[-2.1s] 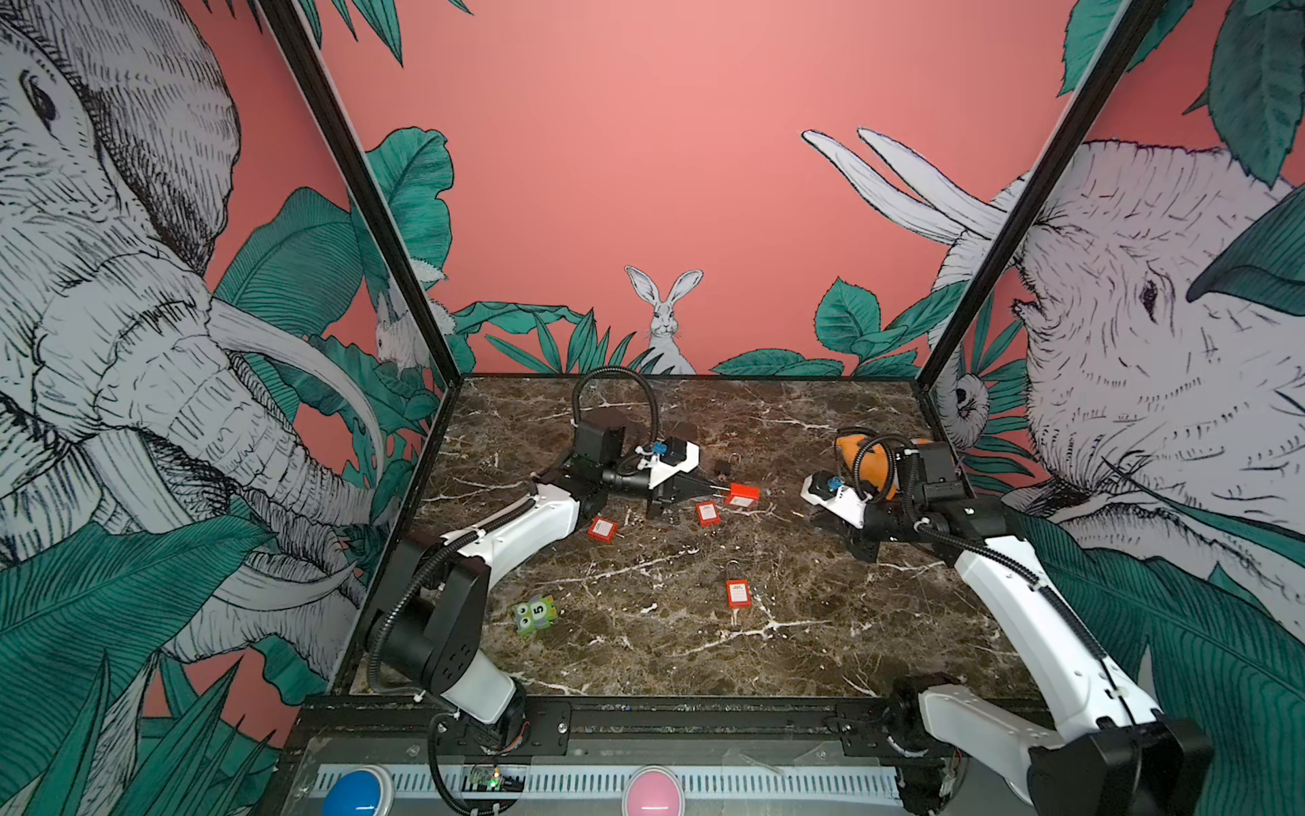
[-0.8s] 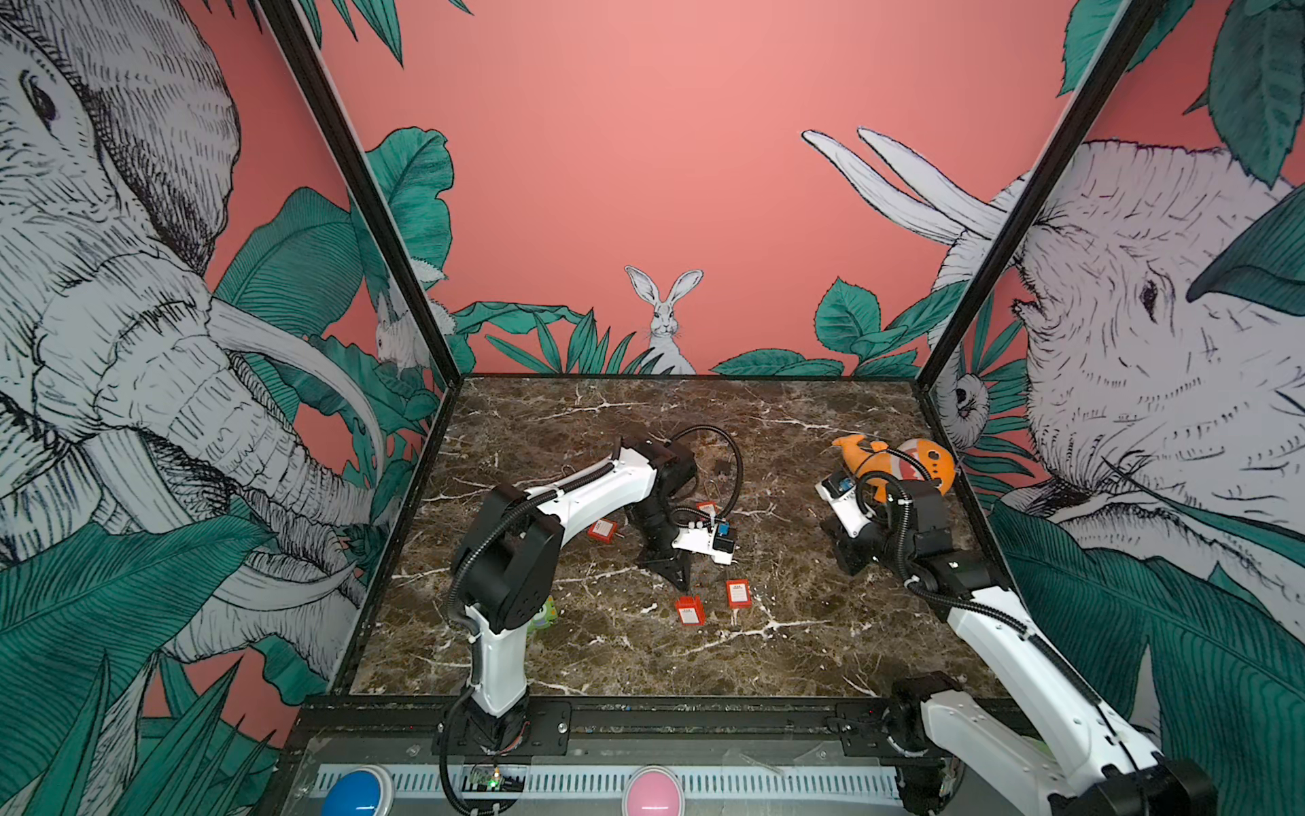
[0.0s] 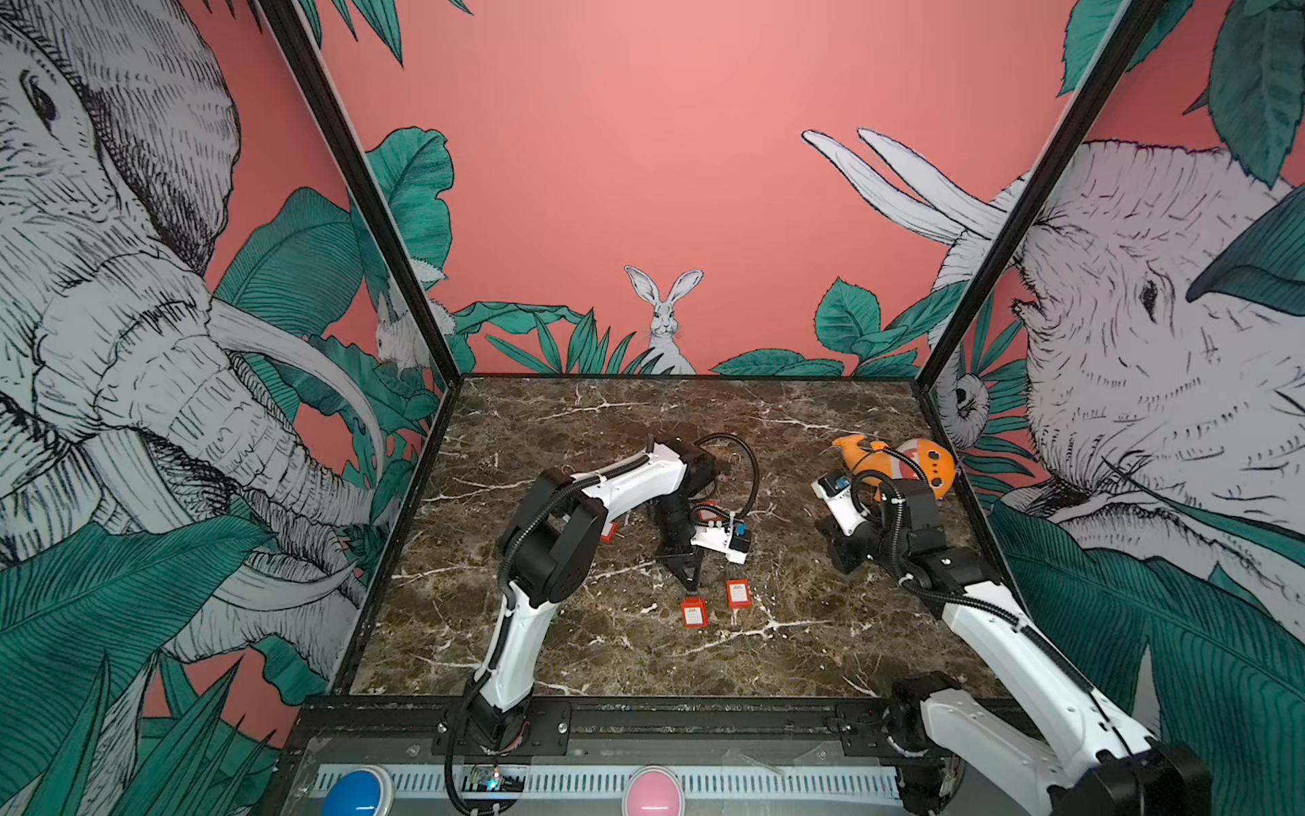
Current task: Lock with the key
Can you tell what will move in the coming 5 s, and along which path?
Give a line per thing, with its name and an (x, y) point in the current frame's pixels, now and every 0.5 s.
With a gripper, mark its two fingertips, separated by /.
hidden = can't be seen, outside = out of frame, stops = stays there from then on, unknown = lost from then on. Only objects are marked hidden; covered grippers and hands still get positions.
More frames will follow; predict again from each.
left gripper: (695, 588)/(689, 590) (699, 579)/(687, 581) (701, 572)/(683, 570) (687, 525)/(670, 532) (657, 490)/(641, 508) (642, 479)/(628, 503) (645, 476)/(629, 503) (649, 465)/(636, 493) stops
right gripper: (818, 524)/(832, 551) (814, 524)/(830, 553) (809, 526)/(825, 556) (787, 547)/(802, 578) (739, 575)/(755, 608) (712, 586)/(726, 616) (701, 581)/(717, 608) (699, 539)/(716, 564) (697, 508)/(712, 532) stops

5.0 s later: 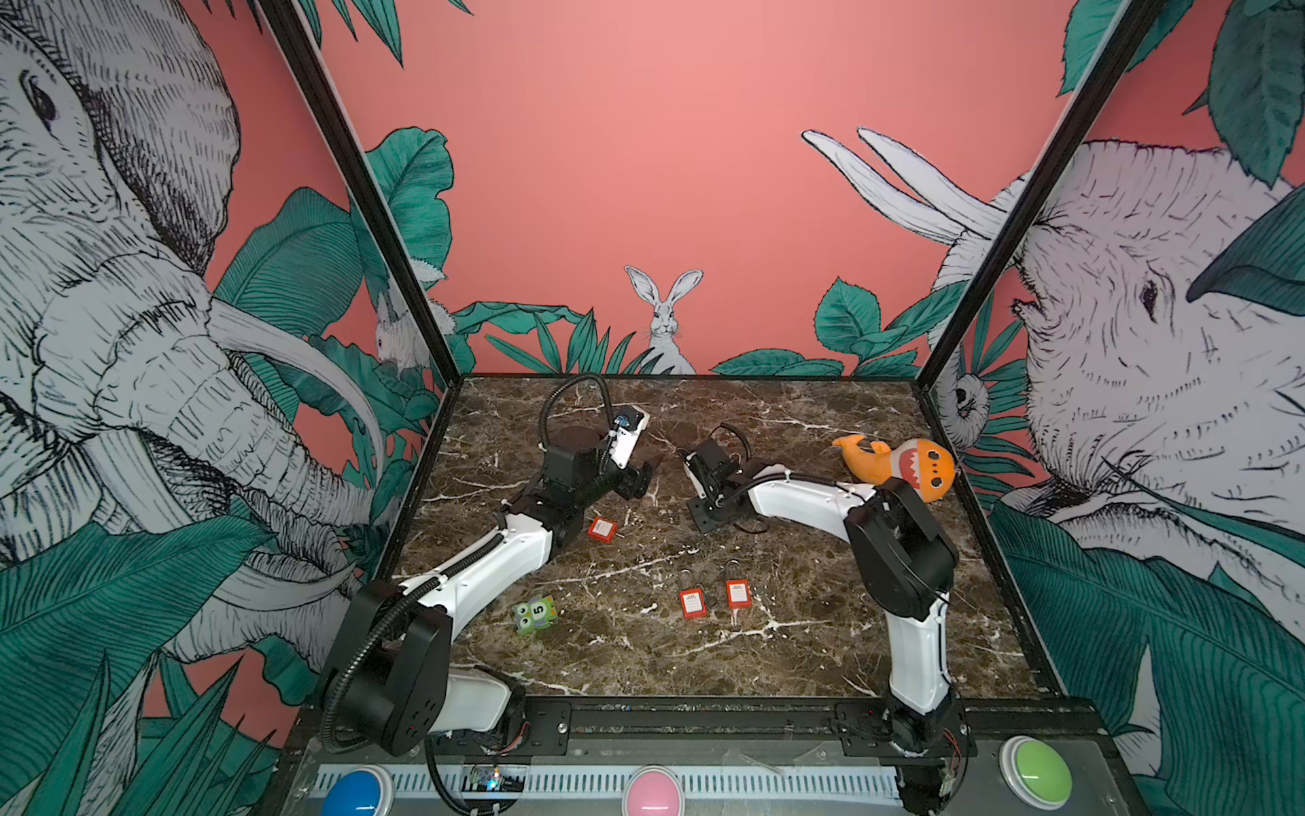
red padlock with key: hidden (744, 496) (749, 511) (753, 520) (761, 508) (772, 505) stops
left gripper: (652, 469)/(642, 496) (687, 483)/(671, 504) (709, 500)/(693, 513) (724, 506)/(710, 514) (731, 497)/(721, 505) (740, 497)/(733, 504) (746, 501)/(740, 507) stops
right gripper: (697, 512)/(708, 528) (750, 500)/(744, 510) (753, 514)/(748, 524) (755, 522)/(751, 532) (764, 511)/(760, 521) (775, 508)/(771, 518) (779, 510)/(776, 520) (781, 510)/(777, 520) (783, 508)/(779, 519) (811, 500)/(813, 512) (810, 503)/(814, 517)

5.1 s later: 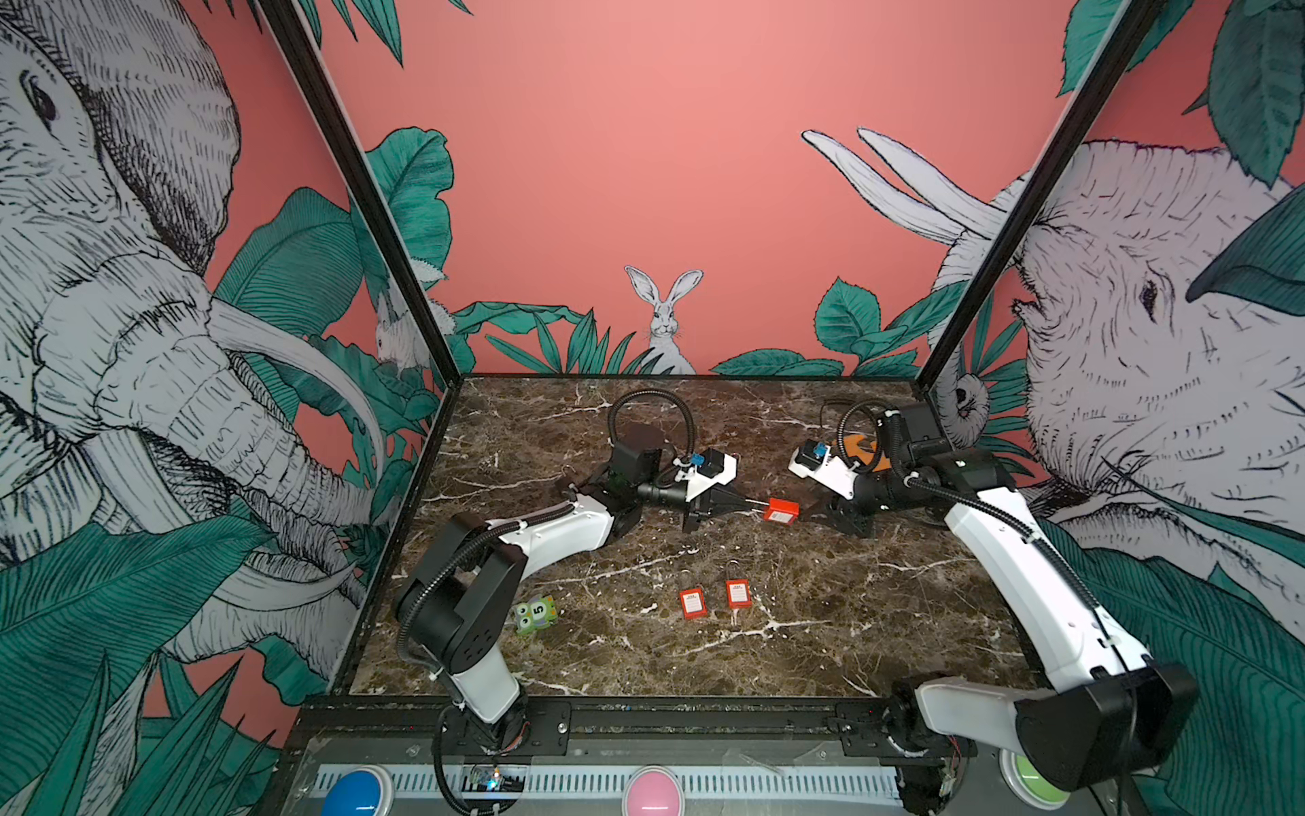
red padlock with key: (779, 510) (775, 510) (777, 507) (777, 506) (779, 502) (781, 502) (779, 508) (775, 511) (752, 508) (695, 547) (652, 602)
left gripper: (752, 504)/(748, 510) (748, 502)/(744, 508) (748, 498)/(744, 505) (748, 498)/(744, 504) (750, 492)/(746, 498) (752, 492)/(748, 498) (751, 497)/(746, 503) (744, 500)/(740, 506) (724, 500)/(720, 506) (679, 530)/(675, 537) (648, 583)/(642, 585)
right gripper: (808, 504)/(812, 518) (799, 506)/(801, 520) (798, 511)/(796, 524) (797, 512)/(795, 524) (797, 508)/(797, 517) (801, 506)/(801, 514) (797, 512)/(797, 520) (798, 517)/(799, 526) (801, 524)/(808, 537) (809, 510)/(824, 530) (808, 512)/(822, 543)

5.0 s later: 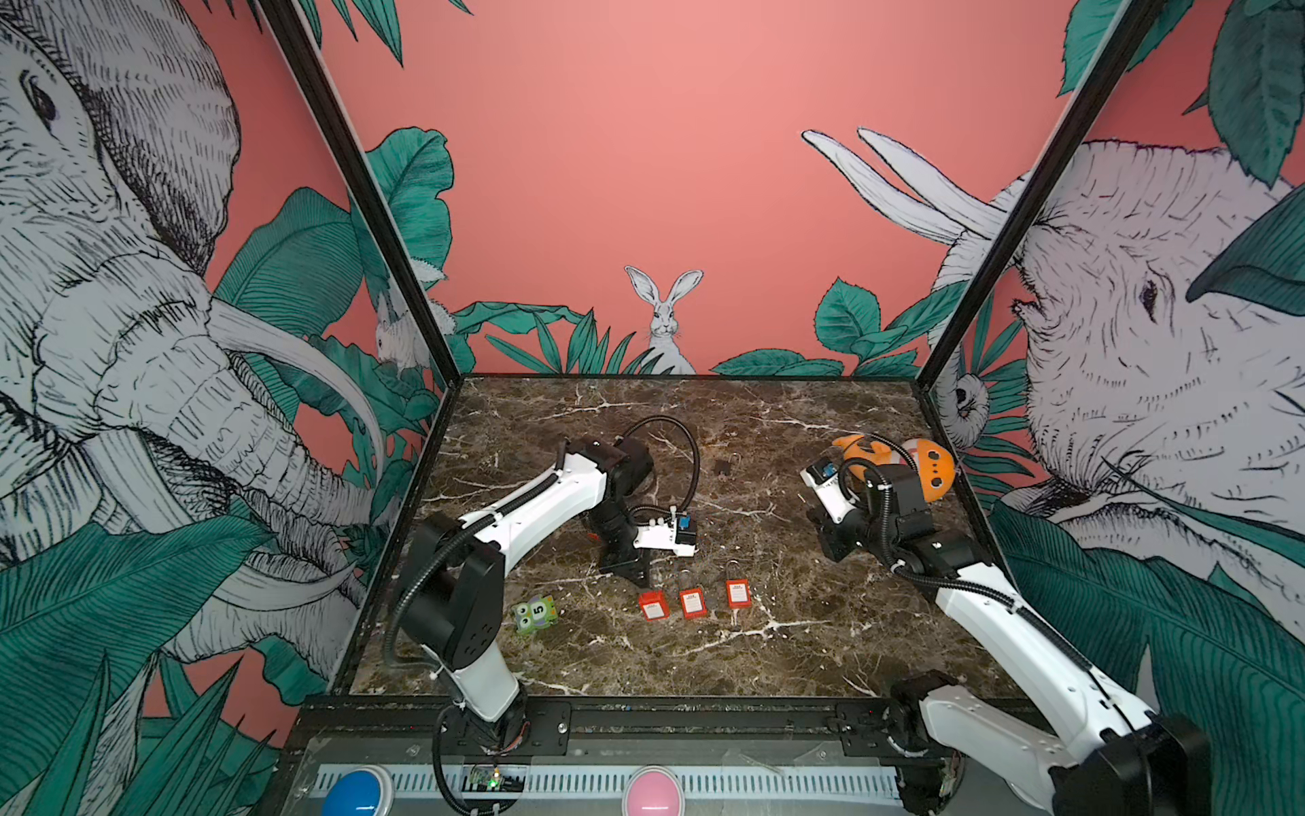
left gripper: (648, 583)/(642, 585) (645, 594)/(638, 595) (648, 588)/(638, 588) (655, 581)/(635, 579) (644, 558)/(622, 565) (628, 531)/(606, 549) (619, 521)/(597, 545) (618, 522)/(595, 547) (618, 522)/(595, 547) (612, 494)/(593, 524) (569, 459)/(565, 492)
right gripper: (808, 512)/(822, 543) (806, 517)/(821, 549) (803, 518)/(820, 551) (795, 525)/(813, 559) (749, 543)/(766, 575) (695, 563)/(710, 593) (663, 571)/(679, 600) (655, 572)/(672, 601) (650, 571)/(667, 600) (663, 528)/(679, 555) (634, 518)/(657, 537)

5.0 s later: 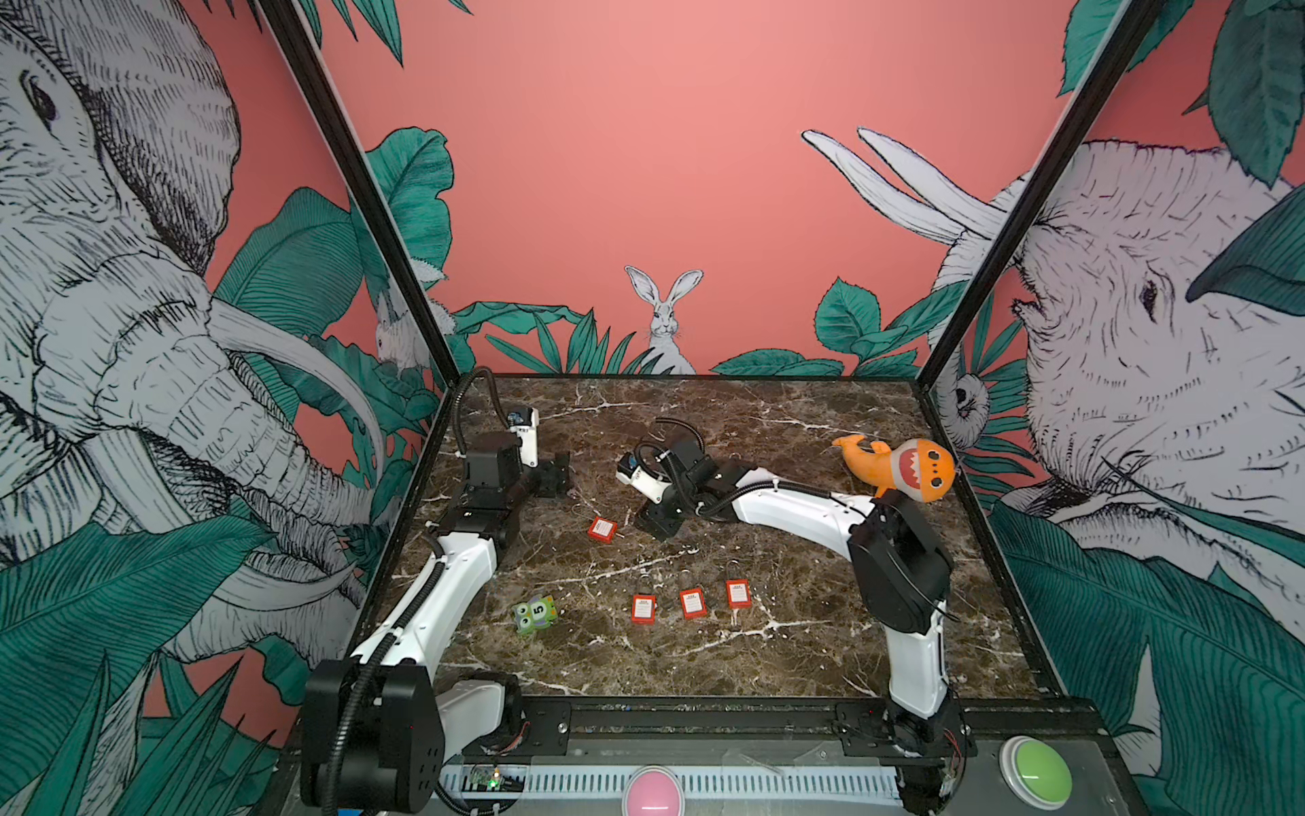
red padlock with key: (604, 528) (604, 528) (604, 528) (613, 531) (664, 507) (709, 502) (716, 513) (718, 516) (721, 510) (726, 508) (732, 508)
left gripper: (569, 459)/(565, 492) (567, 447)/(563, 480) (568, 444)/(564, 477) (570, 445)/(566, 483) (605, 461)/(585, 493) (653, 492)/(626, 507) (673, 509)/(653, 519) (682, 506)/(668, 512) (690, 504)/(683, 510) (695, 502)/(691, 508) (704, 505)/(700, 511)
right gripper: (634, 518)/(657, 537) (606, 523)/(625, 541) (597, 526)/(610, 543) (610, 530)/(618, 545) (666, 508)/(665, 521) (713, 504)/(709, 515) (720, 514)/(716, 527) (722, 516)/(716, 530) (725, 512)/(721, 525) (730, 510)/(728, 526) (743, 508)/(743, 521)

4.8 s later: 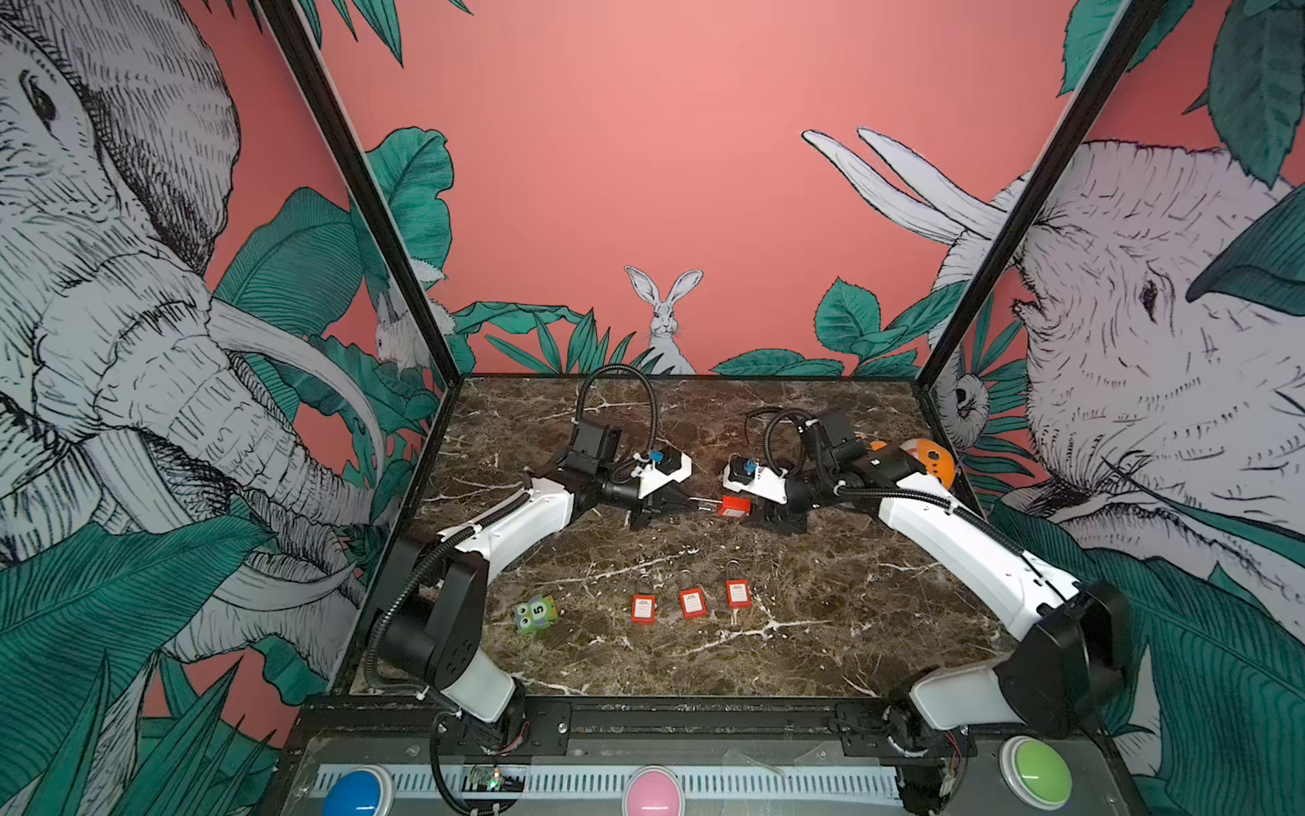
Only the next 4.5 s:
left gripper: (701, 502)/(697, 508) (708, 510)/(704, 516) (711, 508)/(707, 515) (715, 507)/(711, 513) (720, 506)/(716, 512) stops
right gripper: (742, 508)/(742, 522) (744, 508)/(744, 520) (746, 507)/(746, 519) (747, 506)/(747, 519) (760, 505)/(761, 516) (781, 503)/(786, 515) (774, 509)/(777, 521) stops

